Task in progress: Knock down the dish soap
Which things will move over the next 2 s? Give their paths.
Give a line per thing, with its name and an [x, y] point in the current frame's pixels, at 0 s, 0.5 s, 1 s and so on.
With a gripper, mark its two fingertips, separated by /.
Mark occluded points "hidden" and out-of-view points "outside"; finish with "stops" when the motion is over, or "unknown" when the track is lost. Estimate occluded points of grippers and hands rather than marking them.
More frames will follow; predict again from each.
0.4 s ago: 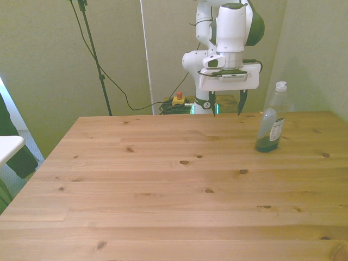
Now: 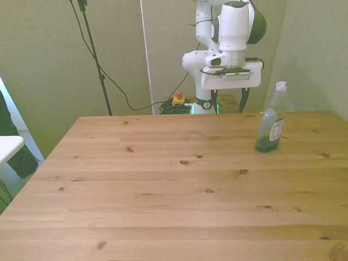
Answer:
clear dish soap bottle: [272, 120] [272, 120] [272, 120] [274, 120] [297, 151]
robot gripper: [217, 115]/[240, 114] [226, 103]/[244, 102] [240, 104]/[248, 103] [260, 109]/[262, 109] [279, 121]/[280, 121]

